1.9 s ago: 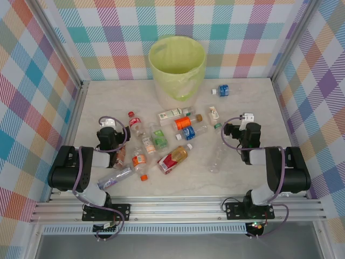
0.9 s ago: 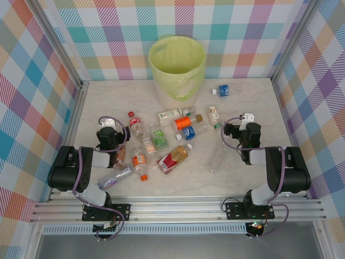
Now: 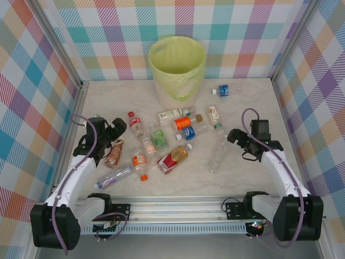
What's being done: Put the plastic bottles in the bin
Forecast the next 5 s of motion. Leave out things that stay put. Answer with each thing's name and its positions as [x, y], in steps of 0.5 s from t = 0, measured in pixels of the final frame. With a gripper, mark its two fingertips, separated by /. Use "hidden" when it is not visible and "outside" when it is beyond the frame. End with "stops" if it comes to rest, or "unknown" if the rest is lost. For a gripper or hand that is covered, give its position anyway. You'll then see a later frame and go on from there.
clear unlabeled bottle with white cap: [219, 154] [219, 154] [220, 145] [215, 126] [185, 60] hidden hidden hidden hidden hidden hidden
brown bottle with beige cap: [114, 154] [113, 153] [115, 154] [116, 154] [114, 153] [114, 153] [114, 153] [115, 152] [117, 151] [119, 150] [121, 117]
robot's left gripper: [107, 136]/[121, 123] [112, 143]/[125, 130] [116, 143]/[129, 131] [106, 142]/[121, 130] [97, 153]/[111, 139] [97, 155]/[110, 140] [98, 156]/[112, 142] [103, 158]/[118, 145] [111, 163]/[126, 153] [113, 160]/[124, 154] [112, 137]/[121, 130]
robot's right gripper: [232, 136]/[248, 145] [215, 155]/[231, 165] [213, 162]/[224, 167] [211, 143]/[221, 145] [181, 80]/[191, 77] [174, 50]/[186, 48] [175, 64]/[194, 60] [195, 95]/[215, 92] [202, 108]/[221, 107] [198, 111]/[216, 110] [204, 110]/[222, 113]

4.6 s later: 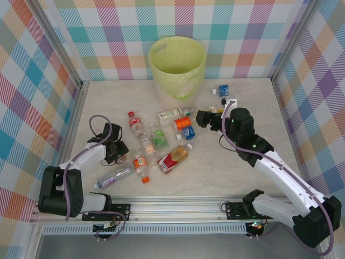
brown bottle with beige cap: [120, 150] [122, 109] [124, 68] [137, 42] [151, 48] [167, 66] [181, 71] stops
robot's left gripper: [113, 157]/[123, 151] [112, 131]/[120, 124] [115, 73]/[121, 66] [140, 49]/[148, 45] [150, 52]/[160, 48] [149, 53]/[166, 48] [141, 68]/[160, 64] [121, 100]/[139, 93] [116, 128]/[133, 118] [111, 130]/[127, 119] [108, 134]/[124, 123]
robot's right gripper: [199, 111]/[217, 110] [205, 110]/[223, 114] [210, 109]/[227, 114] [212, 109]/[229, 115] [213, 111]/[229, 118] [211, 114]/[228, 121] [216, 114]/[231, 123] [226, 112]/[239, 124] [226, 98]/[238, 111] [221, 84]/[229, 99] [226, 82]/[230, 97]

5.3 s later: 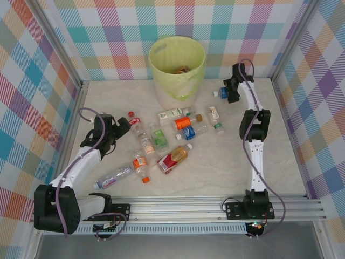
clear bottle with blue label: [229, 92] [232, 96] [233, 94] [225, 78] [203, 50] [193, 46] hidden hidden hidden hidden hidden
robot's left gripper: [109, 135]/[124, 123] [114, 134]/[128, 123] [115, 136]/[128, 125] [115, 138]/[128, 127] [110, 147]/[125, 135] [109, 147]/[124, 135] [110, 148]/[124, 136] [108, 150]/[123, 137] [108, 157]/[120, 140] [107, 175]/[117, 155] [120, 189]/[122, 169]
robot's right gripper: [227, 87]/[230, 99] [229, 98]/[233, 107] [232, 91]/[239, 99] [223, 74]/[230, 79] [193, 49]/[199, 51] [186, 44]/[195, 45] [188, 52]/[202, 53] [194, 58]/[211, 60] [200, 89]/[217, 91] [204, 111]/[220, 114] [208, 112]/[224, 114]

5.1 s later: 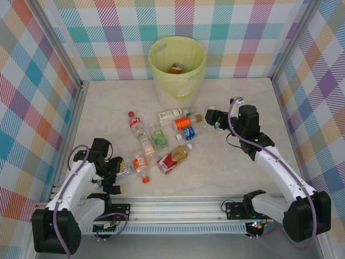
slim clear bottle with purple label: [114, 177] [111, 169] [108, 160] [108, 143] [112, 118] [127, 80] [155, 47] [157, 45] hidden [167, 70] [167, 70]
robot's left gripper: [121, 189]/[123, 169] [118, 182]/[119, 167] [114, 165]/[116, 155] [111, 151]/[115, 142] [111, 122]/[116, 116] [130, 79]/[136, 76] [155, 49]/[163, 49] [155, 47]/[165, 46] [151, 54]/[171, 54] [135, 59]/[157, 58] [130, 81]/[148, 74]
robot's right gripper: [208, 112]/[224, 114] [207, 112]/[223, 114] [209, 111]/[225, 114] [215, 109]/[231, 114] [215, 108]/[231, 114] [214, 108]/[229, 113] [214, 110]/[229, 115] [218, 112]/[233, 117] [220, 112]/[235, 118] [219, 117]/[236, 123] [214, 120]/[232, 125]

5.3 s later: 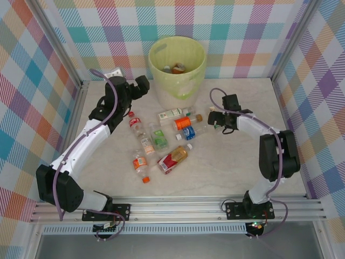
clear bottle with cream label and green neck band: [215, 118] [216, 118] [219, 117] [217, 94] [203, 46] [186, 50] hidden hidden hidden hidden hidden
robot's left gripper: [124, 87]/[142, 79] [113, 102]/[133, 93] [114, 105]/[133, 97] [116, 106]/[135, 99] [121, 107]/[139, 101] [121, 107]/[140, 101] [123, 108]/[141, 103] [124, 111]/[142, 106] [124, 123]/[142, 116] [122, 129]/[140, 121] [126, 126]/[141, 119]
robot's right gripper: [212, 120]/[230, 123] [213, 124]/[226, 125] [217, 128]/[224, 128] [213, 107]/[220, 108] [198, 59]/[205, 58] [179, 56]/[186, 55] [176, 59]/[189, 60] [180, 67]/[195, 67] [193, 94]/[211, 93] [200, 104]/[218, 107] [204, 106]/[222, 109]

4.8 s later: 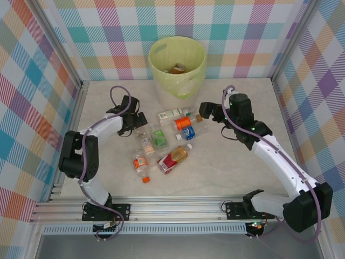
clear bottle with red cap and red label: [136, 125] [137, 125] [134, 124] [138, 114] [143, 94] [148, 62] [161, 41] [174, 49] hidden hidden hidden
robot's left gripper: [125, 129]/[141, 122] [127, 124]/[138, 120] [126, 122]/[133, 119] [128, 113]/[136, 110] [135, 92]/[143, 88] [142, 59]/[150, 55] [155, 38]/[164, 34] [165, 43]/[177, 37] [169, 46]/[181, 39] [149, 44]/[161, 33] [140, 69]/[152, 55]
robot's right gripper: [202, 106]/[220, 109] [204, 107]/[222, 110] [203, 108]/[221, 111] [203, 108]/[222, 110] [205, 108]/[223, 110] [207, 107]/[226, 110] [210, 109]/[230, 112] [211, 109]/[230, 112] [209, 110]/[228, 113] [206, 115]/[224, 119] [209, 123]/[224, 134]

